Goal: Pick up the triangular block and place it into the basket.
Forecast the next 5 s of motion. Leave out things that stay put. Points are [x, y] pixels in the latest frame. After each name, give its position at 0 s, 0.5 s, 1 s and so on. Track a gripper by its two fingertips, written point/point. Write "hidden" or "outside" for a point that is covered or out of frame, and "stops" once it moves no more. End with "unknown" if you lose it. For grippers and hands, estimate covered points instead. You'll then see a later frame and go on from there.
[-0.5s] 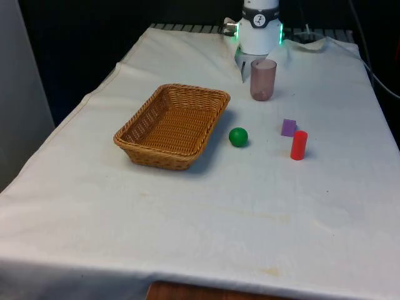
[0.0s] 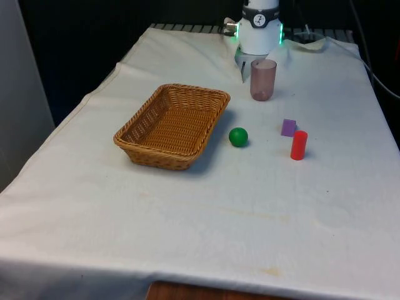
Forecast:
black robot gripper: outside outside [259, 44]/[303, 48] [264, 54]/[308, 59] [273, 68]/[315, 74] [278, 78]/[320, 85] [278, 90]/[319, 98] [274, 107]/[314, 115] [264, 121]/[303, 127] [262, 120]/[301, 127] [268, 124]/[293, 128]

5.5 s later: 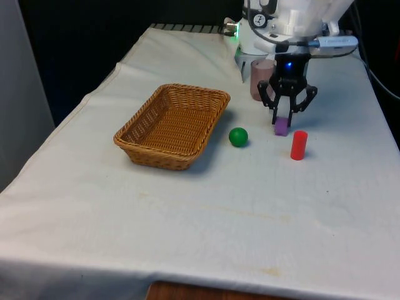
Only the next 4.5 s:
purple triangular block: [281, 126] [282, 106] [279, 85] [253, 80] [228, 82] [198, 99] [176, 115] [170, 120] [161, 126] [161, 126]
black robot gripper: [273, 124]/[289, 127] [274, 105]/[290, 107] [270, 84]/[287, 87] [245, 79]/[262, 82] [220, 81]/[237, 85] [192, 98]/[207, 102] [170, 113]/[185, 118] [164, 114]/[188, 123] [158, 107]/[195, 120] [156, 95]/[194, 106]

